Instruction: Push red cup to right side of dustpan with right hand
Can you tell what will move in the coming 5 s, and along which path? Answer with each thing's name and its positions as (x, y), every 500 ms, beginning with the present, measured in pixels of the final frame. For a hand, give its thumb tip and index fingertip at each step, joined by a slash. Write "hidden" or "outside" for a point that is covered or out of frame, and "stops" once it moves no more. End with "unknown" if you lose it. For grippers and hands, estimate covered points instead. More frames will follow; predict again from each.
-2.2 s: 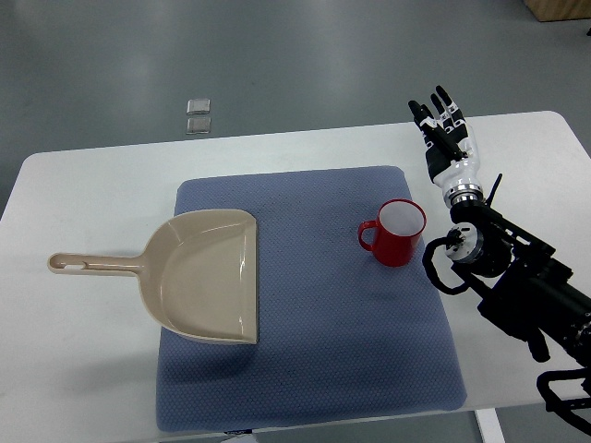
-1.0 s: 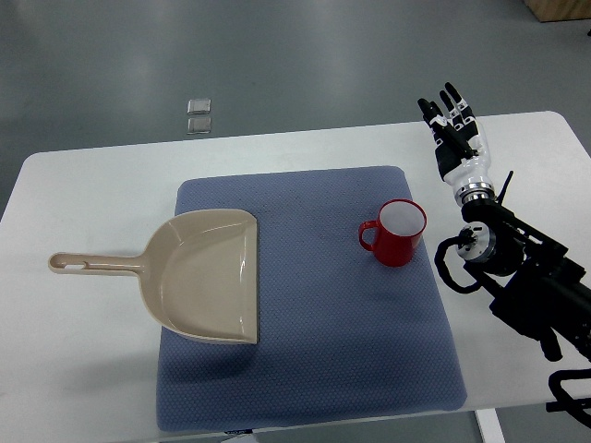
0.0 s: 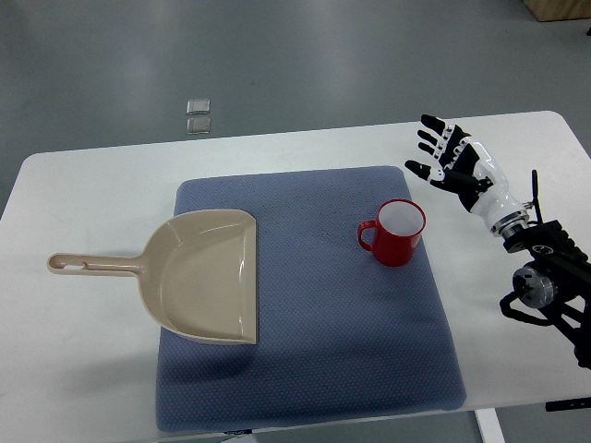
black and white robot hand: (406, 163)/(423, 117) (411, 200)/(420, 150) (409, 217)/(417, 165) (404, 222)/(412, 170) (394, 223)/(402, 169) (389, 224)/(397, 169) (384, 228)/(394, 173) (384, 230)/(395, 176) (384, 230)/(397, 178) (382, 230)/(396, 180) (380, 225)/(393, 173)

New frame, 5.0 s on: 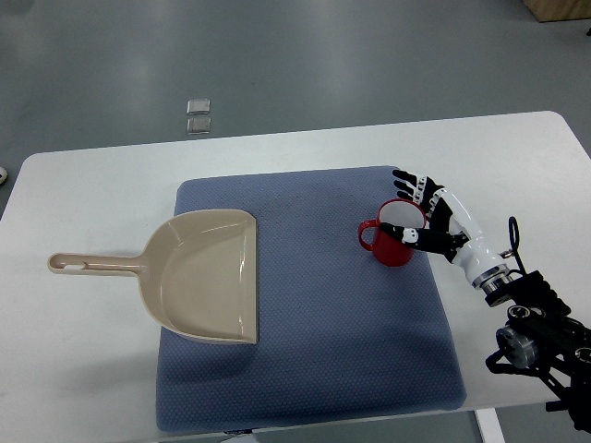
red cup: (396, 233) (394, 234) (394, 234) (393, 234) (391, 235) (389, 236) (380, 239) (368, 243) (355, 247) (341, 252) (322, 258)
black and white robot hand: (380, 225)/(393, 173) (374, 234)/(385, 179) (373, 236)/(384, 179) (371, 239)/(382, 183) (368, 243)/(380, 188) (365, 247)/(377, 194) (356, 250)/(368, 198) (344, 254)/(357, 203) (332, 260)/(345, 209) (319, 264)/(332, 212) (301, 271)/(314, 219)

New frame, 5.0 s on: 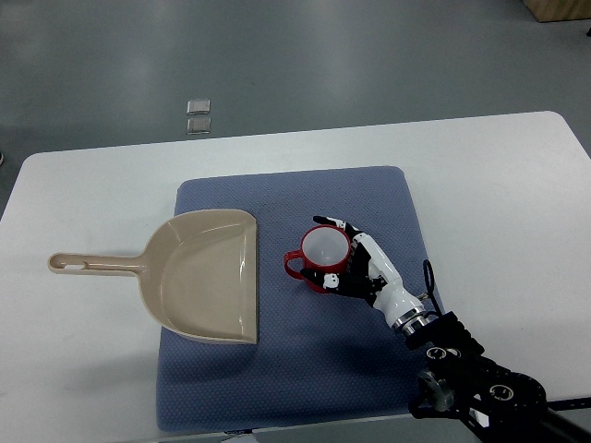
red cup: (322, 258) (314, 264) (303, 270) (293, 277) (281, 290) (276, 294) stops
black and white robot hand: (301, 271)/(314, 219) (293, 281)/(305, 227) (285, 293)/(294, 236) (276, 300)/(283, 242) (266, 318)/(268, 256) (262, 321)/(262, 259) (260, 314)/(261, 251) (257, 304)/(257, 239) (264, 269)/(267, 205) (318, 189)/(331, 136) (355, 142)/(374, 101)

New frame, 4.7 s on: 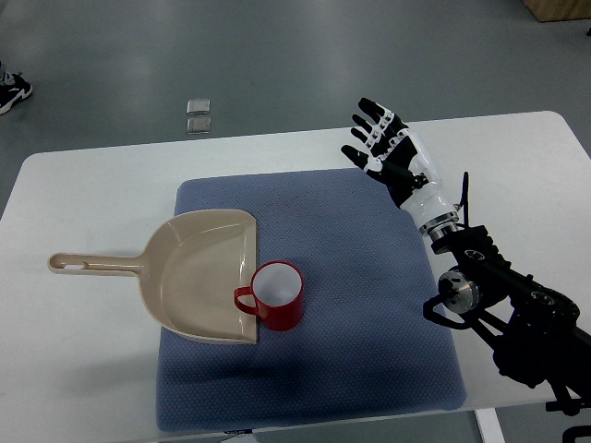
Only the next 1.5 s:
black and white robot hand: (343, 149)/(361, 102) (363, 137)/(382, 101) (382, 126)/(403, 100) (394, 119)/(416, 100)

